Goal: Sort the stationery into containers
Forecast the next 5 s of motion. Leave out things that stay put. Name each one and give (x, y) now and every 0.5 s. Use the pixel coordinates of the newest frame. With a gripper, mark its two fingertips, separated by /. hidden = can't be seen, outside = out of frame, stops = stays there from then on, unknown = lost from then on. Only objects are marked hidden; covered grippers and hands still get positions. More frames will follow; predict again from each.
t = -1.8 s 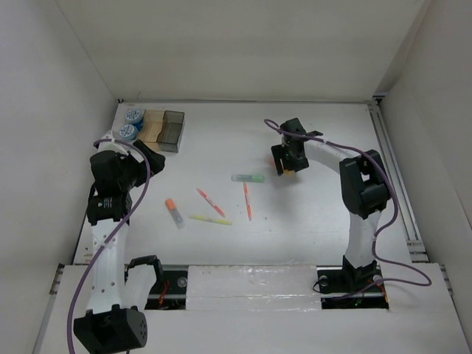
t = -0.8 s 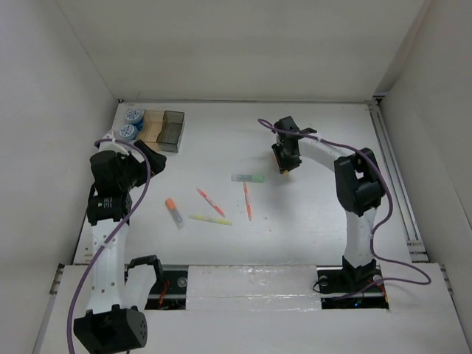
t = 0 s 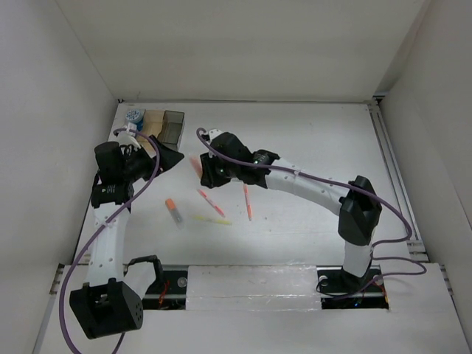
pale orange highlighter: (198, 169) (184, 171) (178, 172) (170, 163) (149, 122) (146, 121) (148, 125) (149, 136) stops
robot's left gripper: (165, 164)/(182, 155) (170, 160)/(178, 156) (173, 159)/(176, 157) (168, 150)/(170, 149) (140, 104)/(142, 103) (141, 115)/(144, 114) (146, 116)/(148, 115) (141, 120)/(162, 113) (108, 83)/(132, 68) (129, 159)/(150, 143) (135, 170)/(156, 155)
robot's right gripper: (203, 182)/(208, 179) (186, 182)/(191, 180) (180, 184)/(185, 181) (170, 187)/(190, 179) (218, 205)/(238, 194) (241, 232)/(258, 218) (236, 239)/(253, 225) (232, 241)/(250, 226) (207, 220)/(227, 205) (205, 207)/(226, 194) (242, 178)/(261, 166)

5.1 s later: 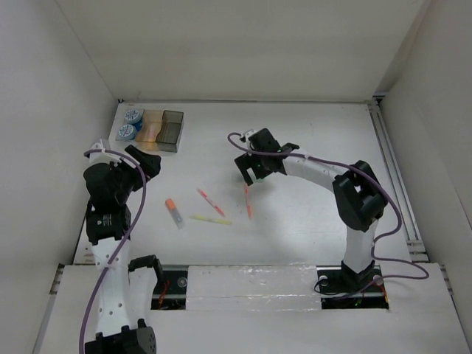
green highlighter: (248, 178) (248, 178) (248, 178) (248, 178) (248, 177) (253, 174) (251, 168) (198, 180) (184, 178) (175, 173) (164, 154)
robot's left gripper: (137, 170)/(158, 156) (141, 169)/(162, 156) (142, 169)/(163, 156) (143, 169)/(164, 156) (144, 169)/(164, 156) (145, 170)/(165, 158) (148, 165)/(169, 156) (152, 163)/(173, 155) (162, 161)/(180, 158) (170, 161)/(176, 160) (165, 157)/(167, 157)
robot's right gripper: (247, 180)/(266, 169) (255, 182)/(273, 170) (254, 184)/(271, 172) (252, 181)/(265, 171) (251, 181)/(260, 173) (254, 179)/(258, 175) (258, 168)/(263, 167) (198, 187)/(202, 184) (182, 183)/(186, 180) (175, 178)/(179, 175) (173, 186)/(188, 172)

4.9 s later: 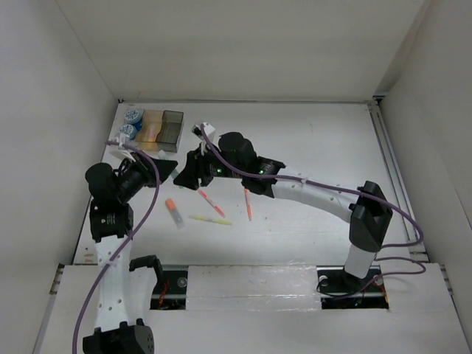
green highlighter: (170, 169) (149, 121) (144, 107) (145, 125) (153, 132) stops
robot's left gripper: (173, 161)/(175, 160) (141, 117)/(144, 115) (154, 100)/(156, 99) (144, 120)/(147, 119) (141, 123)/(153, 120) (118, 93)/(142, 80) (112, 177)/(131, 154) (154, 199)/(172, 180) (164, 214)/(182, 193) (165, 220)/(182, 200) (166, 217)/(180, 202)
robot's right gripper: (173, 182)/(181, 175) (209, 193)/(227, 181) (251, 211)/(267, 197) (255, 220)/(270, 205) (254, 223)/(268, 208) (222, 226)/(240, 210) (182, 230)/(202, 214) (222, 187)/(250, 180) (246, 194)/(272, 186) (245, 197)/(270, 187) (252, 197)/(276, 186)

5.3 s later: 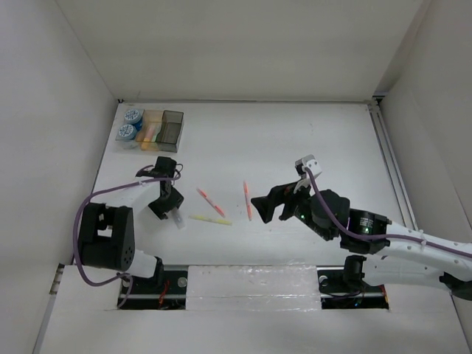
grey highlighter with orange cap: (174, 213) (173, 204) (161, 140) (157, 116) hidden hidden (153, 131) stops
robot's left gripper: (167, 217)/(176, 209) (171, 207)/(174, 205) (159, 119)/(163, 117) (146, 104)/(150, 103) (152, 118)/(156, 118) (141, 120)/(152, 119) (137, 99)/(163, 93) (178, 144)/(195, 133) (196, 192)/(217, 175) (199, 199)/(217, 182) (209, 200)/(219, 190)
robot's right gripper: (252, 198)/(275, 187) (255, 197)/(277, 186) (248, 201)/(271, 189) (250, 205)/(272, 193) (253, 211)/(274, 198) (250, 213)/(271, 201) (244, 213)/(266, 201) (258, 197)/(283, 191) (270, 196)/(294, 192) stops

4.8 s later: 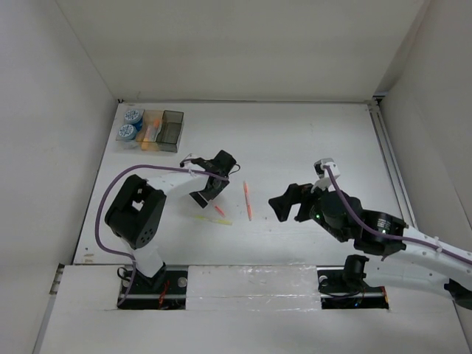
thin pink pen: (211, 203) (212, 201) (215, 199) (212, 170) (195, 125) (171, 122) (165, 128) (166, 129) (168, 131) stops
robot's left gripper: (205, 201)/(218, 188) (210, 200)/(217, 194) (213, 199)/(215, 197) (212, 179)/(213, 178) (184, 108)/(185, 108) (169, 114)/(171, 114) (162, 119)/(164, 119) (166, 121)/(168, 121) (169, 124)/(171, 124) (166, 126)/(173, 126) (157, 115)/(182, 111)

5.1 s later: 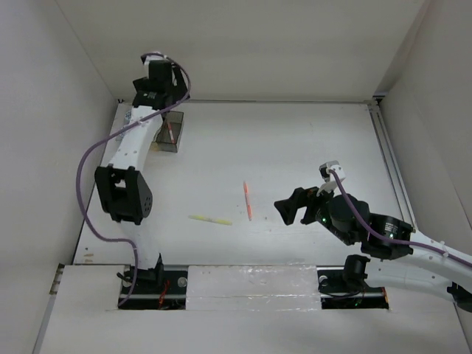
thin yellow pen: (210, 220) (210, 220) (210, 220) (210, 220) (210, 218) (204, 201) (186, 164) (168, 127) stops
robot's left gripper: (154, 101)/(180, 92) (200, 177)/(219, 158) (210, 226)/(226, 203) (202, 236)/(215, 214) (212, 225)/(218, 210) (216, 218)/(217, 217) (203, 201)/(204, 200) (173, 128)/(174, 127) stops
robot's right gripper: (275, 202)/(299, 195) (283, 197)/(307, 191) (283, 196)/(307, 191) (276, 199)/(299, 191) (277, 200)/(298, 192) (280, 200)/(300, 192) (280, 200)/(301, 191) (274, 200)/(296, 192) (269, 201)/(291, 193) (263, 202)/(286, 193) (262, 202)/(286, 193)

